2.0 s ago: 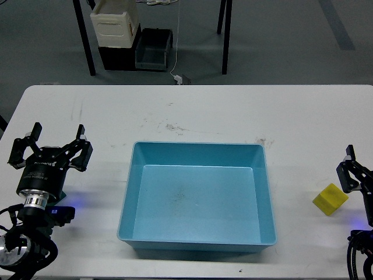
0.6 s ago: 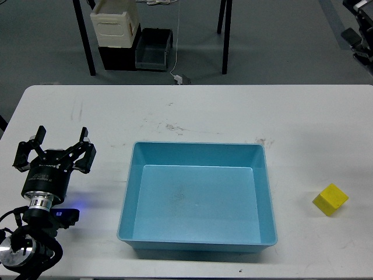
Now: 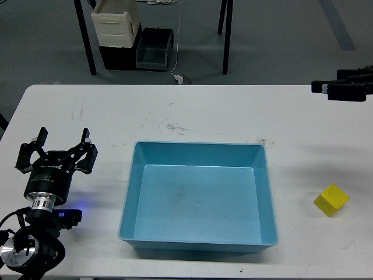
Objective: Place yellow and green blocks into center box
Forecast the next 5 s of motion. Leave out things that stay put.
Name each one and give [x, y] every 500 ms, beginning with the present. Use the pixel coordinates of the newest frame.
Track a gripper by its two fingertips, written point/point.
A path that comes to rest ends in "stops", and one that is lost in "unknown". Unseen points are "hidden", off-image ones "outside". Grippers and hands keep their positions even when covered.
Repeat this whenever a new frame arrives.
yellow block: [330, 199] [330, 199] [330, 199] [330, 199] [330, 199] [306, 164] [276, 118] [230, 140] [225, 187] [223, 197] [223, 197]
left gripper: [44, 128]/[86, 129] [46, 131]/[88, 131] [46, 131]/[88, 131] [43, 133]/[85, 132] [43, 134]/[85, 133] [42, 134]/[83, 133] [40, 134]/[82, 133] [34, 133]/[76, 130] [30, 130]/[73, 127] [27, 128]/[71, 125] [17, 113]/[60, 113]
right gripper: [312, 87]/[338, 75] [336, 171]/[360, 151] [332, 201]/[353, 178] [324, 208]/[344, 186] [319, 205]/[335, 188] [297, 172]/[312, 152] [268, 129]/[283, 107] [224, 153]/[235, 131] [220, 198]/[227, 178] [207, 193]/[217, 172] [184, 129]/[204, 101]

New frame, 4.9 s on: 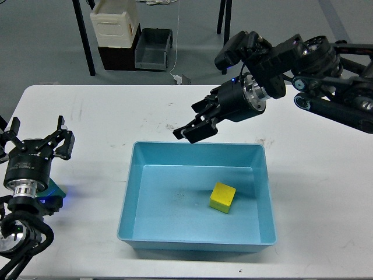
green block: [49, 192] [49, 192] [49, 192] [49, 192] [49, 192] [49, 192] [49, 192] [49, 192] [49, 192] [66, 175] [117, 141]
left gripper: [16, 118]/[61, 117] [22, 87]/[55, 95] [28, 55]/[48, 72] [41, 41]/[45, 62] [57, 123]/[74, 149] [51, 161]/[69, 189] [42, 172]/[59, 198] [45, 176]/[62, 199] [49, 180]/[63, 198] [65, 164]/[79, 181] [114, 129]/[126, 150]
right gripper: [174, 134]/[193, 107] [230, 106]/[257, 76] [286, 78]/[321, 45] [335, 74]/[372, 54] [343, 113]/[372, 103] [345, 131]/[372, 125] [346, 137]/[372, 130] [347, 139]/[372, 133] [347, 140]/[372, 134] [347, 141]/[372, 135] [347, 143]/[372, 137]

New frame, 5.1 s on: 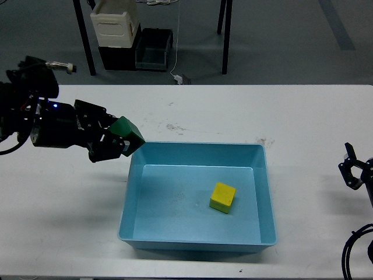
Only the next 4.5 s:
green block: [125, 136] [172, 184] [166, 191] [166, 193] [167, 193] [170, 191] stops
left gripper: [121, 123]/[133, 145] [176, 173]/[181, 195] [171, 179]/[176, 201] [171, 181]/[176, 203] [172, 180]/[177, 204] [178, 156]/[184, 185] [170, 55]/[177, 80] [44, 54]/[87, 80] [40, 122]/[84, 131] [47, 134]/[89, 139]
right gripper: [347, 143]/[372, 138] [343, 145]/[372, 139] [342, 144]/[372, 137] [342, 141]/[372, 135] [340, 140]/[372, 133] [338, 138]/[372, 130] [330, 128]/[372, 115] [316, 116]/[364, 101] [330, 142]/[372, 138] [336, 149]/[372, 148]

